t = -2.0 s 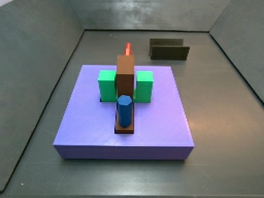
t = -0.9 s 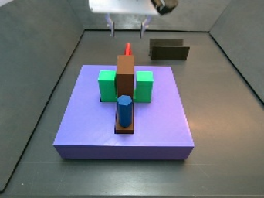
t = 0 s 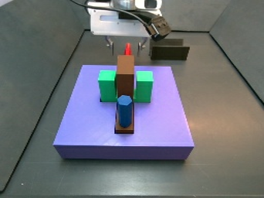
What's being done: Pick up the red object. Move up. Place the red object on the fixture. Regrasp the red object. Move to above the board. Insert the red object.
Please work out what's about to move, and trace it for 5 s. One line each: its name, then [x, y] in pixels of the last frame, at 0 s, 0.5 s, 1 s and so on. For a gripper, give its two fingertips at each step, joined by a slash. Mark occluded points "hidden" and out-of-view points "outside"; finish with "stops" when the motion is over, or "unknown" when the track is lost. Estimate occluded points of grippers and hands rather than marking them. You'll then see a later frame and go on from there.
red peg: [128, 51] [128, 51] [128, 51] [127, 51] [125, 50] [125, 50] [125, 51] [126, 45] [130, 35] [141, 34] [152, 33]
gripper: [138, 55]/[113, 54] [137, 57]/[113, 57] [136, 60]/[112, 59] [136, 59]/[112, 58] [130, 59]/[119, 59] [130, 59]/[119, 59] [129, 60]/[119, 59] [129, 49]/[118, 48] [135, 42]/[123, 41] [147, 38]/[134, 36] [158, 34]/[146, 33]

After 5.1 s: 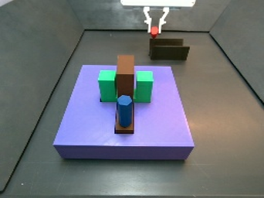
red peg: [154, 32] [163, 33] [168, 36] [172, 38] [177, 41] stops
gripper: [160, 33]/[148, 33] [170, 32]/[158, 32] [177, 36]/[165, 36] [182, 41]/[170, 42] [188, 41]/[166, 42] [194, 35]/[167, 36] [199, 30]/[172, 31] [200, 26]/[172, 27] [195, 24]/[168, 23] [193, 26]/[165, 25] [196, 25]/[168, 27]

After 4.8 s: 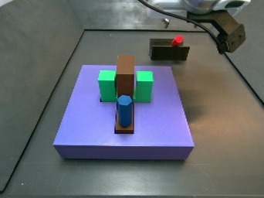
gripper: [195, 25]/[166, 25] [198, 25]/[170, 29] [194, 32]/[167, 37] [191, 38]/[164, 42] [189, 40]/[163, 43] [188, 40]/[162, 43] [188, 41]/[162, 43] [188, 42]/[162, 43] [183, 42]/[167, 43] [179, 43]/[168, 43] [179, 42]/[167, 43]

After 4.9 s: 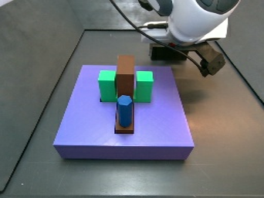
red peg: [174, 42] [176, 28] [177, 14] hidden hidden hidden hidden hidden hidden [137, 23] [135, 37]
gripper: [178, 42]/[167, 43] [177, 41]/[166, 42] [183, 14]/[170, 14] outside outside outside outside outside outside [150, 18]/[131, 17] [144, 34]/[126, 31]

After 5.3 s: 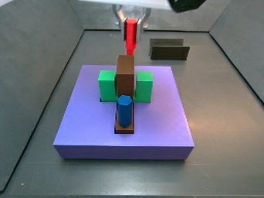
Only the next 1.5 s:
red peg: [131, 42] [129, 45] [126, 49] [125, 52]
gripper: [140, 40]/[122, 38] [138, 47]/[121, 46] [133, 49]/[117, 47] [133, 53]/[117, 51]

